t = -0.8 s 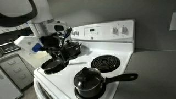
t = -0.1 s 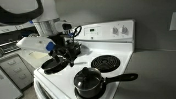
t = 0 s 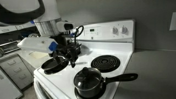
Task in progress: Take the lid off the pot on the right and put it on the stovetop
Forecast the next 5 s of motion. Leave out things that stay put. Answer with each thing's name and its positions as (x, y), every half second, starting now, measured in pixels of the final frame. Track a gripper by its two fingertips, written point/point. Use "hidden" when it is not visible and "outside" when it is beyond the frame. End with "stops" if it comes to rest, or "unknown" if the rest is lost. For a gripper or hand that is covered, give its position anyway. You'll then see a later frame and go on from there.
glass lid with black knob: (87, 78) (87, 78) (87, 78) (87, 78) (87, 78) (87, 78) (87, 78) (87, 78) (86, 75) (86, 73) (82, 69)
black two-finger gripper: (59, 63)/(73, 67) (64, 65)/(80, 67) (69, 68)/(87, 67) (73, 70)/(92, 68) (76, 71)/(93, 69) (77, 74)/(93, 72) (80, 78)/(92, 75) (81, 79)/(91, 76) (80, 75)/(90, 72) (80, 71)/(88, 69) (76, 67)/(84, 65)

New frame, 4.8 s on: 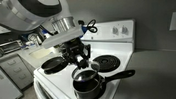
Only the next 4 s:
glass lid with black knob: (86, 71) (77, 65) (68, 59) (64, 63) (68, 71) (70, 72) (72, 73) stops
black two-finger gripper: (79, 69)/(88, 67) (72, 63)/(78, 62) (64, 58)/(69, 57) (61, 61)/(65, 60) (64, 70)/(70, 69) (66, 71)/(72, 70) (68, 72)/(73, 70) (68, 72)/(74, 70) (67, 68)/(76, 66)

